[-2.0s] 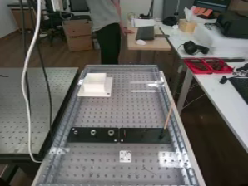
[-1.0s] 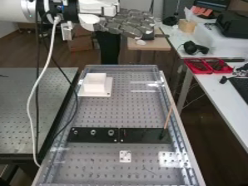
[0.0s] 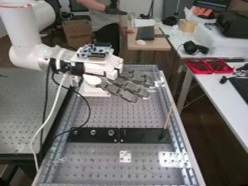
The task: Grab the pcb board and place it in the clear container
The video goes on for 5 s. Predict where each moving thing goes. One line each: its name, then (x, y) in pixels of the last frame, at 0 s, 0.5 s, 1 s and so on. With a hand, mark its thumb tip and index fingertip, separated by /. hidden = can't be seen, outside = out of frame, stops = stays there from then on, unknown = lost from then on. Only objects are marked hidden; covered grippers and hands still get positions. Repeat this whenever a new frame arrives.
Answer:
five-fingered robot hand: (128, 78)/(149, 76) (125, 96)/(144, 95) (123, 112)/(139, 112) (123, 121)/(136, 120) (123, 124)/(137, 122) (124, 128)/(137, 124) (124, 131)/(136, 127) (123, 132)/(134, 129) (123, 133)/(131, 131) (123, 134)/(130, 132) (123, 134)/(129, 133)
human hand, in black glove on the left: (121, 14)/(127, 13) (122, 20)/(128, 19) (122, 25)/(128, 25) (121, 29)/(127, 28) (122, 29)/(127, 29) (122, 30)/(127, 29) (122, 30)/(127, 30) (122, 31)/(127, 30) stops

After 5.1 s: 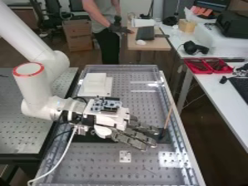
five-fingered robot hand: (123, 134)/(128, 133) (124, 134)/(129, 133) (125, 127)/(130, 126) (125, 94)/(130, 93) (127, 68)/(132, 67) (133, 69)/(138, 68) (135, 74)/(139, 73) (135, 80)/(141, 79) (135, 79)/(147, 77) (132, 64)/(149, 58) (128, 50)/(146, 43)
human hand, in black glove on the left: (123, 32)/(127, 32) (123, 32)/(127, 32) (123, 28)/(126, 27) (124, 18)/(128, 17) (125, 11)/(130, 10) (127, 16)/(131, 15) (127, 19)/(131, 18) (127, 20)/(132, 20) (126, 16)/(132, 15) (123, 6)/(129, 5) (121, 1)/(127, 0)
human hand, bare on the right: (125, 35)/(133, 33) (125, 35)/(133, 33) (125, 35)/(133, 33) (125, 35)/(133, 33) (125, 35)/(133, 33) (125, 35)/(133, 33) (125, 35)/(133, 33) (125, 35)/(133, 33) (127, 34)/(135, 32) (133, 34)/(141, 32) (136, 36)/(144, 33)

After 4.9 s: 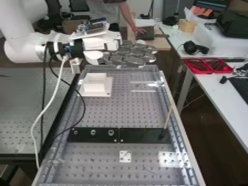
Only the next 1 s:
five-fingered robot hand: (129, 51)/(146, 43) (126, 44)/(148, 39) (124, 35)/(148, 31)
human hand, bare on the right: (136, 36)/(145, 34) (136, 35)/(144, 32) (132, 29)/(140, 27)

